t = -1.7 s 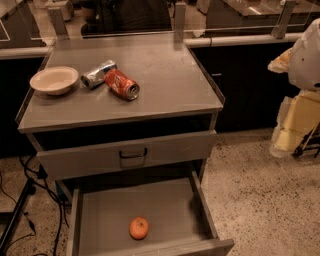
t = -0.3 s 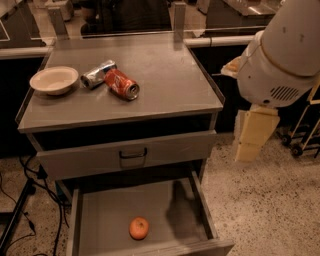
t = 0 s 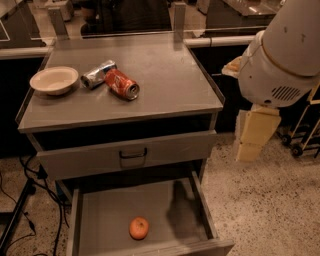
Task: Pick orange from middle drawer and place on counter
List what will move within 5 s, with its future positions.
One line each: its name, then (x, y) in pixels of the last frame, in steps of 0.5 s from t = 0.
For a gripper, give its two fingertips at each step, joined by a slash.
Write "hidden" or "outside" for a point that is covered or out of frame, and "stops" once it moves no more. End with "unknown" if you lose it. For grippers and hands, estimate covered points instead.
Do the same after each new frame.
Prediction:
robot gripper: (245, 159)/(225, 72) (232, 179)/(216, 88) (208, 186)/(195, 106) (206, 191)/(195, 111) (191, 199)/(185, 121) (176, 206)/(173, 132) (171, 211)/(169, 138) (164, 210)/(162, 142) (161, 215)/(161, 149) (156, 222)/(157, 158) (150, 226)/(155, 165)

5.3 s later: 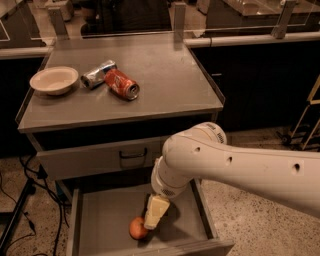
robot gripper: (149, 227)/(155, 165) (143, 238)/(152, 176) (137, 242)/(147, 183) (136, 243)/(147, 185) (131, 245)/(143, 190) (131, 245)/(142, 192) (132, 247)/(143, 196) (135, 245)/(146, 198) (136, 244)/(147, 197) (134, 245)/(145, 199) (131, 245)/(142, 200)

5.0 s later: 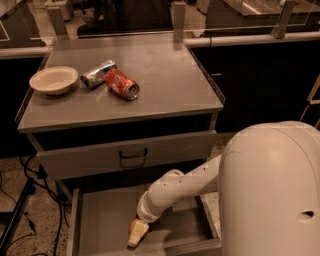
orange: (139, 228) (139, 228) (139, 228) (139, 227) (141, 223) (141, 223) (141, 223) (141, 223) (144, 220) (148, 216) (154, 212)
robot gripper: (131, 245)/(142, 200) (133, 245)/(143, 201) (137, 247)/(145, 203) (137, 244)/(144, 207) (138, 235)/(142, 216) (138, 235)/(142, 216) (138, 235)/(142, 216) (139, 235)/(143, 216) (142, 232)/(146, 213) (145, 229)/(150, 209) (150, 225)/(155, 204)

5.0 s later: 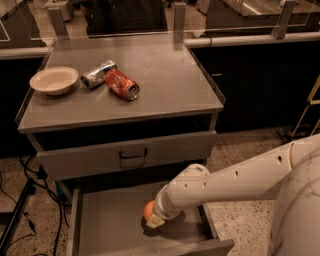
orange: (154, 212) (159, 203) (166, 193) (164, 192) (162, 188) (163, 180) (163, 171) (170, 157) (178, 138) (176, 141) (179, 134)
robot gripper: (150, 225)/(155, 204) (155, 217)/(161, 196) (162, 207)/(167, 185) (160, 206)/(166, 184) (159, 203)/(165, 181) (160, 195)/(165, 172) (160, 187)/(166, 164) (166, 174)/(172, 149) (174, 154)/(179, 130) (172, 157)/(178, 132) (175, 150)/(181, 125)

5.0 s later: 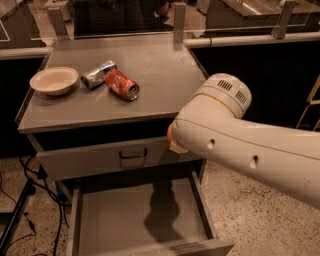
orange: (179, 134) (182, 123) (185, 116) (189, 101) (190, 91) (190, 82) (189, 73) (185, 71) (178, 73) (171, 78) (164, 83)
robot gripper: (175, 150)/(181, 125) (178, 140)/(184, 114) (181, 133)/(186, 107) (186, 117)/(190, 92) (187, 105)/(191, 81) (186, 96)/(190, 72) (185, 87)/(189, 63) (180, 84)/(185, 62) (174, 86)/(179, 65) (169, 90)/(172, 69) (164, 95)/(165, 73)

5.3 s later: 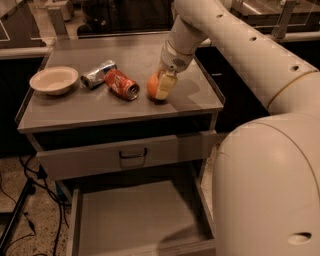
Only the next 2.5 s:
robot gripper: (160, 98)/(160, 76) (162, 99)/(161, 77) (163, 99)/(162, 77) (163, 99)/(162, 77) (165, 103)/(162, 70) (166, 108)/(162, 62)

